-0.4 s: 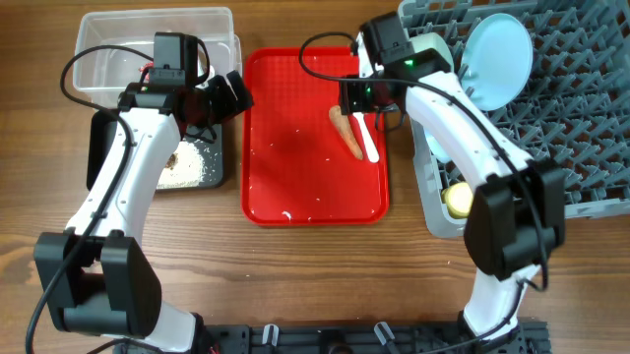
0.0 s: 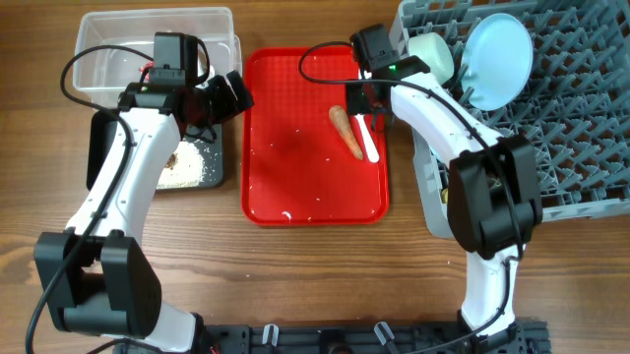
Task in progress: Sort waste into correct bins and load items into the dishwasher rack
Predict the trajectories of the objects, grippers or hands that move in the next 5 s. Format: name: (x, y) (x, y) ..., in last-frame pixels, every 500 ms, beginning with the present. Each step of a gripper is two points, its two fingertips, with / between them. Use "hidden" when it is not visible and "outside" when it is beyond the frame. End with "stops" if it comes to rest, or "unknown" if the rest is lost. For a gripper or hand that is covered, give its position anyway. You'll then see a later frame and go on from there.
orange carrot: (345, 131) (338, 136) (331, 141) (326, 142) stops
white plastic spoon: (364, 129) (363, 133) (361, 138) (353, 139) (477, 128) (525, 146) (522, 148) stops
robot's right gripper: (354, 101)/(374, 99) (354, 101)/(365, 101) (349, 110)/(364, 112) (350, 119)/(351, 119) (503, 84)/(505, 86) (566, 127)/(573, 142) (509, 98)/(553, 125) (528, 133)/(587, 154) (457, 171)/(509, 170) (450, 179)/(498, 178) (450, 179)/(498, 178)

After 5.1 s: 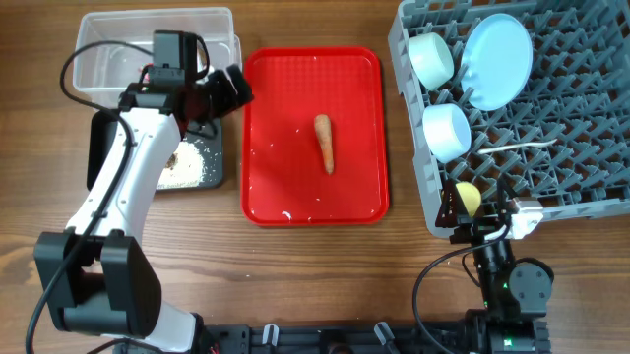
orange carrot: (325, 142) (277, 146) (229, 149) (181, 153) (163, 162) (162, 168) hidden (161, 169) stops
robot's left gripper: (211, 112)/(250, 89) (291, 119)/(335, 117) (325, 134)/(330, 136) (178, 132)/(185, 129) (149, 159)/(152, 153) (133, 152)/(161, 113) (172, 157)/(223, 151) (155, 176)/(206, 174) (159, 189)/(208, 185) stops

